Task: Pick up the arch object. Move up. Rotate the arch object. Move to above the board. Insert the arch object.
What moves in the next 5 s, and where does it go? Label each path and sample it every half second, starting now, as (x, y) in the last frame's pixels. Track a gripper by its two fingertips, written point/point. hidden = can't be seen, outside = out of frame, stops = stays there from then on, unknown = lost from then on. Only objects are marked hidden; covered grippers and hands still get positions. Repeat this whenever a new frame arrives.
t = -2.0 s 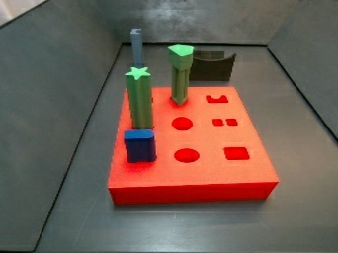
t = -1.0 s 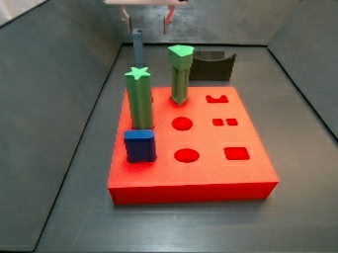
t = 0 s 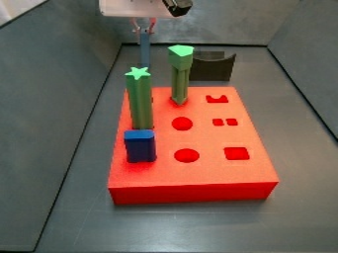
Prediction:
blue-gray arch peg: (145, 49) (146, 48) (146, 46) (146, 29) (148, 14) (148, 0) (148, 19) (149, 38) (150, 55) (151, 58) (151, 58)
gripper: (152, 44)/(139, 44) (153, 43)/(140, 43) (153, 40)/(140, 40) (153, 22)/(139, 22) (156, 4)/(140, 4) outside (156, 8)/(140, 8) (157, 33)/(141, 32) (157, 49)/(143, 49) (164, 52)/(137, 52) (167, 36)/(134, 36)

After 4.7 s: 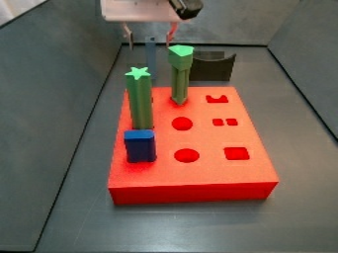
blue-gray arch peg: (151, 58) (151, 58) (151, 58) (151, 58) (151, 58) (151, 58) (151, 58) (151, 58) (151, 54) (151, 39) (151, 17)
gripper: (167, 49)/(135, 49) (167, 27)/(132, 27) (165, 30)/(133, 26) (162, 32)/(136, 24) (157, 33)/(141, 23) (151, 34)/(146, 23) (147, 37)/(149, 25) (148, 55)/(150, 42) (149, 60)/(150, 54) (149, 41)/(149, 36) (149, 18)/(149, 13)

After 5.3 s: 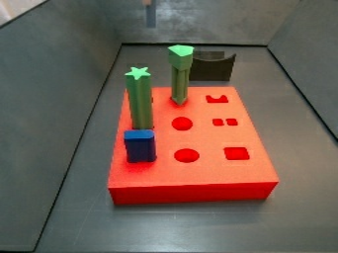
blue-gray arch peg: (151, 4) (152, 0) (158, 0) hidden hidden hidden (185, 0) (203, 12) (213, 23) (217, 25) (218, 36)
gripper: (149, 2)/outside outside outside outside outside outside outside (220, 9)/(193, 8) (228, 19)/(203, 18) (236, 16)/(211, 13) (230, 43)/(208, 39)

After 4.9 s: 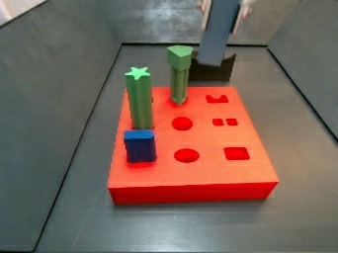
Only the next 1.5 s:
blue-gray arch peg: (217, 34) (220, 47) (223, 60) (227, 73)
gripper: (231, 37)/(208, 34) (231, 63)/(210, 60) (240, 71)/(220, 69) (239, 79)/(219, 77)

